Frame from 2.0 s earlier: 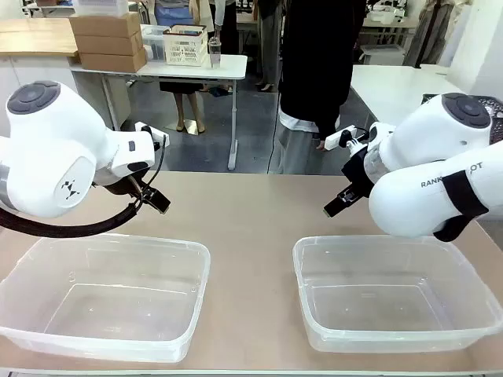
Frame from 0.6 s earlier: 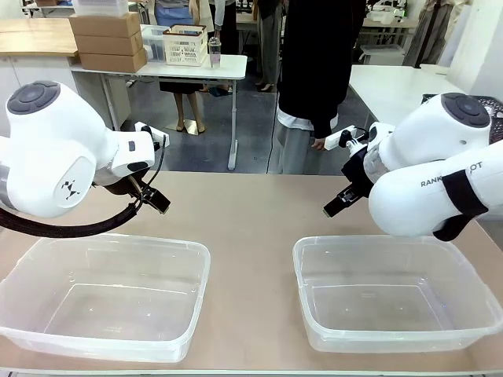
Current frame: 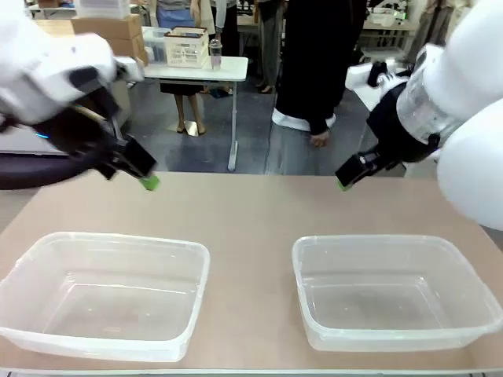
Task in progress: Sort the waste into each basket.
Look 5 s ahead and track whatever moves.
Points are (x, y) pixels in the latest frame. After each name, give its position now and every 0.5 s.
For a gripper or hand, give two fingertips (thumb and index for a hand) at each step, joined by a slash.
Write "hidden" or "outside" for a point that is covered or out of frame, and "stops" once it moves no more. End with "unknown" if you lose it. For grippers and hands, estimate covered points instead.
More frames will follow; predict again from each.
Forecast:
dark grey perforated basket: hidden (470, 123) (454, 130) (432, 173) (420, 195) stops
dented red can: hidden hidden (481, 148) (454, 187) (438, 209) (437, 210) (437, 210) (437, 212) (437, 215) stops
crumpled clear plastic bottle: hidden hidden (428, 112) (418, 148) (411, 168) (410, 169) hidden hidden hidden hidden hidden
tall clear plastic bottle: hidden hidden (444, 137) (422, 175) (408, 195) (408, 196) (408, 196) hidden hidden hidden hidden
hand on the left: (311, 142)/(317, 147) (270, 149)/(268, 155) (254, 161)/(252, 169) (255, 164)/(253, 172) (268, 168)/(262, 174) (283, 168)/(277, 176) (394, 179)/(398, 190) outside outside outside outside
hand on the right: outside outside (450, 109)/(462, 105) (442, 149)/(458, 145) (447, 153)/(459, 170) (437, 127)/(450, 152) (415, 152)/(432, 171) (423, 175)/(440, 187) (439, 195)/(455, 200) (451, 211)/(467, 210) outside
robot's left gripper: (154, 188)/(117, 177) (144, 183)/(105, 171) (31, 120)/(48, 149) outside outside outside outside outside outside (11, 253)/outside outside
robot's right gripper: (382, 169)/(341, 185) (391, 163)/(347, 181) (488, 90)/(463, 55) outside outside outside outside (302, 227)/(263, 193) (293, 239)/(253, 208) (243, 288)/(195, 260) (239, 289)/(196, 266)

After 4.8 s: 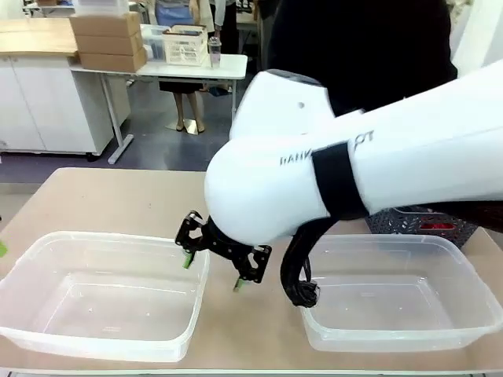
clear plastic bin: (102, 296) (102, 296) (102, 296) (102, 296) (102, 296) (100, 295) (98, 295) (127, 282) (156, 270) (189, 262) (224, 246)
dented red can: (437, 217) (437, 217) hidden hidden (442, 185) hidden hidden hidden hidden hidden hidden
robot's left gripper: outside (1, 259)/outside (11, 249)/outside (26, 264)/outside (17, 277)/(4, 278) (11, 279)/(9, 279) (18, 277)/(14, 278) (23, 275)/(19, 276) (82, 232)/(78, 233) (96, 229)/(92, 230) (134, 218)/(130, 220)
robot's right gripper: (234, 290)/(190, 265) (240, 294)/(197, 271) (232, 302)/(190, 284) (224, 298)/(181, 282) (206, 297)/(199, 294) (204, 297)/(200, 296) (198, 297)/(196, 296) (219, 282)/(217, 282) (301, 275)/(299, 275) (310, 274)/(308, 273) (336, 241)/(334, 241)

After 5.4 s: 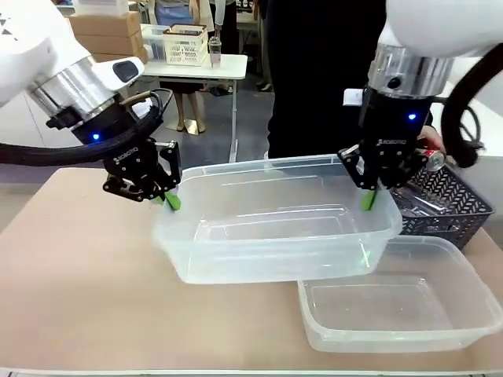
clear plastic bin: (277, 219) (270, 215) (265, 213) stops
crushed red can: (424, 159) hidden hidden hidden (226, 197) (218, 204) (214, 209) stops
dented red can: hidden hidden hidden hidden hidden hidden (267, 134) (267, 158) (266, 190) stops
black and yellow can: hidden hidden hidden hidden hidden hidden hidden hidden (389, 162) (289, 107) (256, 161)
hand on the left: outside outside (395, 169)/(398, 188) (341, 155)/(340, 176) (287, 141)/(282, 164) (315, 125)/(312, 144) (298, 120)/(291, 145) (273, 115)/(264, 142) (284, 101)/(283, 123) (283, 86)/(294, 106) (261, 105)/(265, 124)
hand on the right: (421, 142)/(442, 159) (410, 149)/(427, 167) (403, 152)/(416, 170) (400, 153)/(411, 166) (398, 153)/(405, 162) outside (409, 210)/(433, 214) (413, 189)/(430, 198) (417, 159)/(427, 176) outside outside
robot's left gripper: (179, 207)/(175, 209) (171, 194)/(168, 196) stops
robot's right gripper: (368, 208)/(366, 208) (345, 205)/(343, 205) (350, 207)/(348, 207) stops

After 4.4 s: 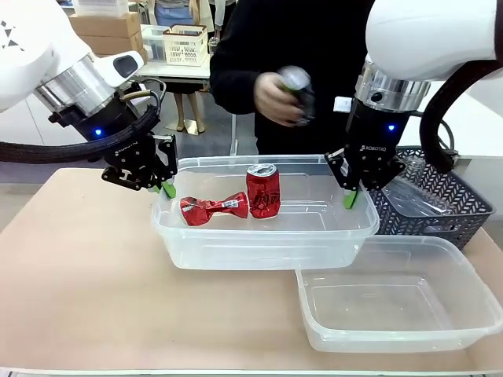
clear plastic bin: (265, 213) (265, 213) (265, 213) (265, 213) (266, 194) (269, 163) stops
crushed red can: (214, 209) (213, 209) (213, 209) (213, 209) (217, 191) (225, 161) (229, 156) (229, 154) (228, 155) (229, 157) (230, 159)
dented red can: (263, 191) (263, 191) (262, 191) (262, 191) (263, 174) (265, 147) stops
black and yellow can: (296, 96) (263, 150) (230, 205) (211, 238) (213, 220) (219, 189) (225, 181) (226, 180) (225, 181) (225, 183) (226, 185)
hand on the left: (288, 82)/(300, 102) (266, 102)/(271, 120) (244, 121)/(241, 138) (216, 126)/(216, 151) (194, 114)/(205, 154) (199, 112)/(207, 153) (205, 113)/(211, 154) stops
robot's left gripper: (175, 195)/(171, 197) (175, 195)/(171, 197) (175, 195)/(171, 197) (175, 195)/(171, 197) (175, 191)/(172, 192) (195, 136)/(192, 138) (199, 144)/(195, 145) (198, 142)/(195, 143) (202, 140)/(190, 145) (208, 122)/(178, 135) (197, 117)/(160, 129)
robot's right gripper: (350, 207)/(348, 207) (350, 207)/(348, 207) (350, 207)/(348, 207) (350, 207)/(348, 207) (348, 201)/(346, 201) (342, 154)/(340, 153) (336, 161)/(334, 160) (337, 156)/(336, 156) (342, 156)/(330, 155) (348, 148)/(322, 146) (368, 133)/(329, 130)

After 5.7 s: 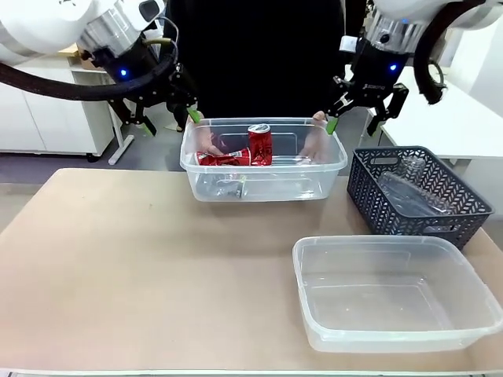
clear plastic bin: (263, 159) (257, 155) (232, 145) (161, 165) (90, 184) (62, 191) stops
crushed red can: (223, 159) (218, 156) (201, 144) hidden hidden (105, 172) stops
dented red can: (260, 145) (253, 141) (239, 134) hidden hidden (97, 182) stops
black and yellow can: (220, 185) (216, 181) (187, 164) hidden hidden (75, 178) stops
crumpled clear plastic bottle: (409, 171) (409, 171) (409, 171) (409, 171) (409, 171) (409, 171) (409, 171) (409, 171) (416, 171) (417, 186) (412, 191)
hand on the left: (199, 114)/(206, 154) (186, 115)/(197, 152) (168, 102)/(171, 130) outside outside outside outside (358, 110)/(362, 119) (394, 162)/(398, 186) (399, 181)/(410, 192) (401, 163)/(399, 185)
hand on the right: (318, 115)/(310, 156) (310, 109)/(303, 149) (298, 109)/(298, 148) outside outside outside outside (390, 149)/(420, 157) (409, 157)/(434, 167) (420, 170)/(437, 185) (410, 171)/(434, 188)
robot's left gripper: (196, 121)/(157, 133) (196, 123)/(156, 133) (163, 181)/(111, 180) (155, 197)/(101, 193) (265, 265)/(209, 266) (322, 296)/(267, 296) (330, 309)/(273, 307) (326, 306)/(275, 301) (306, 308)/(290, 307) (299, 310)/(297, 309) (307, 308)/(305, 308)
robot's right gripper: (369, 136)/(330, 132) (375, 132)/(334, 129) outside/(450, 202) outside/(465, 217) outside outside/(474, 244) outside/(475, 250) (491, 289)/(450, 282) (480, 282)/(454, 278) (476, 283)/(456, 280) (463, 284)/(460, 283)

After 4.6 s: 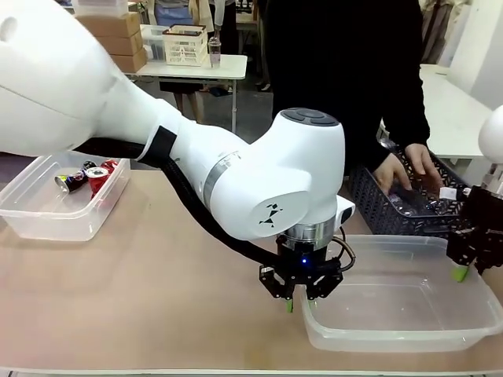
clear plastic bin: (401, 294) (403, 294) (398, 287) (354, 265) (284, 234) (270, 228) stops
crumpled clear plastic bottle: (417, 190) (411, 191) (407, 192) (403, 193) (400, 194) (401, 189) (361, 154) (297, 121) (263, 177) (248, 231) (246, 243)
tall clear plastic bottle: (413, 203) (413, 203) (412, 204) (412, 204) (412, 204) (412, 204) (407, 200) (401, 193) (391, 171) (331, 94) (278, 138)
hand on the left: (397, 181)/(410, 188) (402, 159)/(396, 185) (398, 168)/(405, 181) outside outside outside outside (303, 105)/(291, 129) (275, 130)/(267, 138) (297, 79)/(312, 111) (271, 108)/(285, 142)
hand on the right: (420, 173)/(437, 188) (407, 171)/(433, 188) (402, 157)/(421, 178) (403, 163)/(415, 184) (409, 183)/(414, 204) (406, 171)/(422, 204) (403, 167)/(419, 196) (401, 171)/(408, 185) (390, 154)/(395, 168) (343, 102)/(334, 126) (400, 189)/(416, 198)
robot's left gripper: (302, 309)/(297, 309) (307, 308)/(305, 308) (302, 308)/(300, 308) (218, 264)/(215, 264) (157, 237)/(154, 238) (158, 245)/(156, 245) stops
robot's right gripper: (473, 283)/(457, 281) (463, 284)/(461, 284) (472, 290)/(470, 289) (422, 231)/(420, 230) (356, 210)/(354, 210) stops

